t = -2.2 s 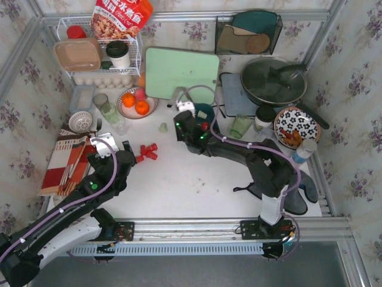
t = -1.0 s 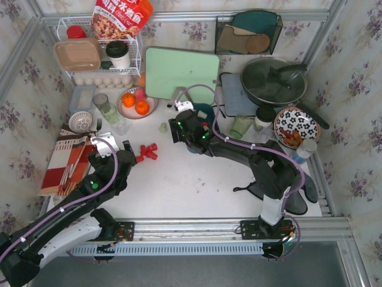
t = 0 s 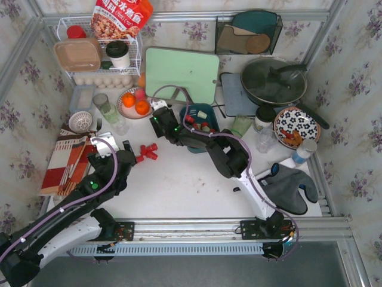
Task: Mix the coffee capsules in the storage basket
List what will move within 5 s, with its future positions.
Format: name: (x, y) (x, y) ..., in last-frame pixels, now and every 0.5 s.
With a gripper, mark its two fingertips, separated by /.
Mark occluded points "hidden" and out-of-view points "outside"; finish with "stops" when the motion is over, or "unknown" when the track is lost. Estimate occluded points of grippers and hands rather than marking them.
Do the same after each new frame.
robot's left gripper: (104, 157)/(127, 149) (104, 157)/(127, 150) (104, 157)/(127, 149) (105, 157)/(127, 150) (105, 157)/(127, 150) (107, 157)/(129, 150) (120, 155)/(140, 151) (118, 159)/(138, 153) (115, 172)/(133, 165) (123, 169)/(132, 165) (124, 160)/(133, 157)
robot's right gripper: (159, 129)/(170, 123) (167, 127)/(173, 124) (196, 128)/(203, 127) (199, 132)/(207, 130) (201, 141)/(212, 139) (200, 132)/(216, 129) (210, 142)/(226, 138) (214, 146)/(228, 143) (212, 146)/(227, 142) (213, 145)/(230, 142) (215, 144)/(235, 141)

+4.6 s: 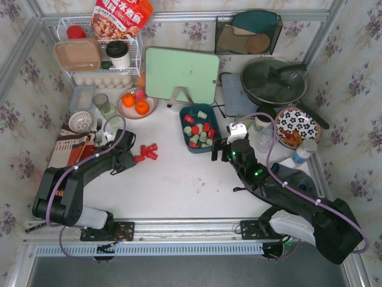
robot's left gripper: (125, 168)/(131, 165) (130, 154)/(139, 152) (174, 124)/(183, 127) (195, 115)/(203, 118) (178, 109)/(197, 113) (132, 133)/(153, 131) (115, 155)/(135, 150) (113, 162)/(132, 156) (118, 164)/(132, 159) (120, 161)/(130, 156) (122, 159)/(128, 156)
robot's right gripper: (212, 145)/(232, 141) (216, 144)/(236, 141) (221, 142)/(242, 141) stops

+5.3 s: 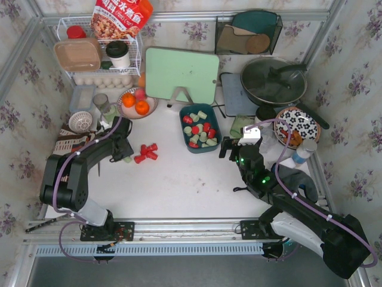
pale green coffee capsule: (127, 158) hidden hidden hidden hidden hidden hidden (202, 119) stops
robot's left gripper: (122, 158)/(128, 155) (122, 152)/(128, 149) (131, 140)/(138, 139) (156, 124)/(163, 124) (186, 104)/(193, 106) (203, 100)/(209, 102) (194, 109)/(212, 114) (166, 110)/(186, 114) (128, 149)/(145, 148) (128, 160)/(143, 159) (131, 159)/(146, 158)
robot's right gripper: (223, 141)/(244, 141) (223, 141)/(244, 141) (223, 141)/(244, 141) (222, 142)/(243, 141) (222, 142)/(243, 141) (222, 142)/(243, 141) (222, 142)/(243, 141) (223, 141)/(245, 141) (230, 141)/(251, 143) stops

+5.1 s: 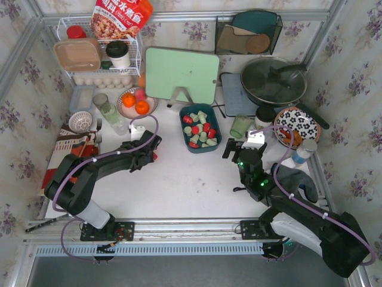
robot's left gripper: (130, 159)/(145, 158) (136, 160)/(145, 158) (148, 157)/(157, 158) (178, 166)/(182, 175) (181, 167)/(184, 177) (175, 160)/(182, 172) (148, 142)/(166, 149) (143, 149)/(160, 153) (148, 152)/(162, 156) (148, 152)/(163, 157) (151, 154)/(160, 156)
robot's right gripper: (228, 142)/(250, 144) (221, 141)/(242, 141) (203, 145)/(221, 140) (183, 159)/(196, 153) (177, 170)/(185, 164) (176, 169)/(177, 168) (202, 138)/(206, 137) (206, 125)/(210, 124) (198, 135)/(210, 132) (197, 138)/(208, 135) (196, 140)/(208, 137)

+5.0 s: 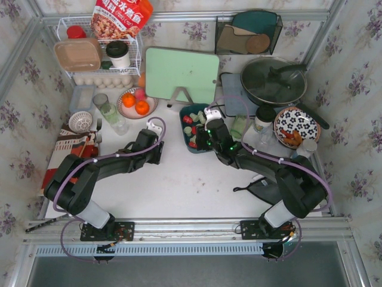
red coffee capsule: hidden hidden hidden hidden (182, 151) hidden hidden hidden hidden (198, 144) (198, 144)
robot's left gripper: (151, 154)/(160, 156) (158, 156)/(167, 161) (171, 156)/(177, 164) (172, 158)/(178, 167) (161, 148)/(175, 161) (134, 145)/(153, 147) (133, 150)/(151, 150) (134, 150)/(151, 150) (137, 147)/(149, 146) (139, 148)/(148, 148) (142, 149)/(149, 149)
robot's right gripper: (196, 140)/(208, 137) (185, 143)/(197, 139) (170, 160)/(179, 154) (169, 164)/(172, 161) (179, 149)/(184, 147) (201, 131)/(207, 130) (197, 140)/(203, 137) (194, 138)/(207, 134) (199, 137)/(212, 133) (198, 140)/(212, 136) (197, 144)/(213, 139)

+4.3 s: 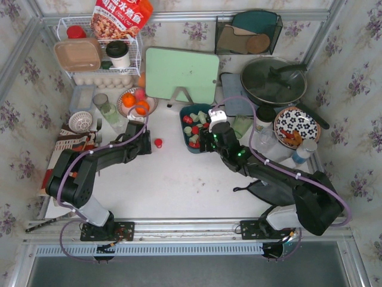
robot's left gripper: (140, 148)/(149, 148) (141, 148)/(148, 148) (155, 144)/(161, 146) (174, 151)/(178, 156) (176, 151)/(180, 157) (177, 152)/(181, 159) (173, 145)/(184, 161) (153, 136)/(170, 144) (151, 137)/(168, 143) (154, 141)/(166, 145) (157, 143)/(163, 145)
robot's right gripper: (199, 139)/(213, 135) (197, 141)/(211, 137) (191, 145)/(208, 137) (179, 143)/(191, 136) (175, 152)/(185, 148) (175, 153)/(181, 151) (177, 152)/(181, 150) (198, 134)/(203, 132) (200, 137)/(207, 135) (199, 138)/(210, 135) (198, 137)/(210, 133)

